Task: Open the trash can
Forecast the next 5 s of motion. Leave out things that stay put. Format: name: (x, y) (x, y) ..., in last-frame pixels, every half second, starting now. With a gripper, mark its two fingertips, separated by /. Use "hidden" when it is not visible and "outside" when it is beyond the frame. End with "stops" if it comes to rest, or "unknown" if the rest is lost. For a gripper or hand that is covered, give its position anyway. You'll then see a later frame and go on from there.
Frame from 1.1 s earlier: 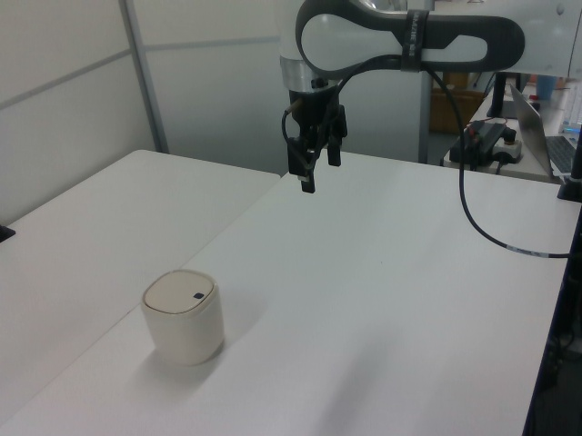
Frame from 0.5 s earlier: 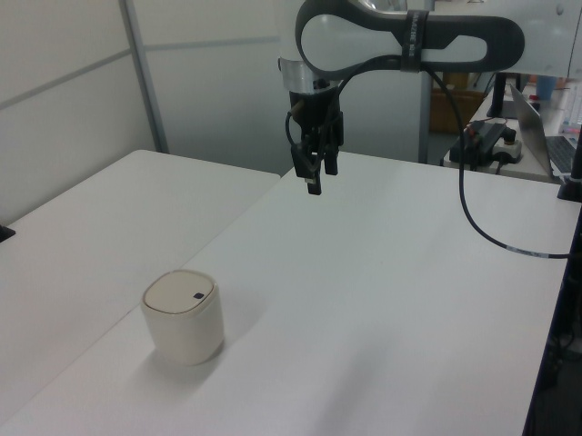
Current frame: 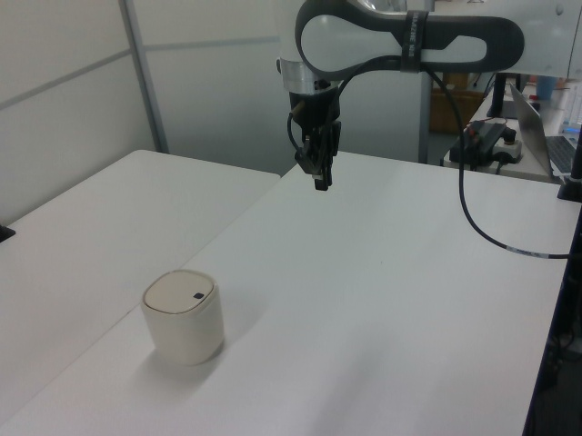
cream trash can lid: (178, 292) (178, 292) (178, 292) (178, 292) (178, 292) (177, 292) (176, 289) (154, 264) stops
gripper: (326, 184)/(322, 189) (314, 195)/(314, 196) (256, 240)/(256, 240) (217, 275)/(216, 276) (200, 274)/(200, 274) (197, 292)/(197, 292) (193, 288)/(193, 288) (193, 227)/(193, 227) (276, 205)/(275, 205) (319, 197)/(319, 197) (316, 189)/(314, 191)

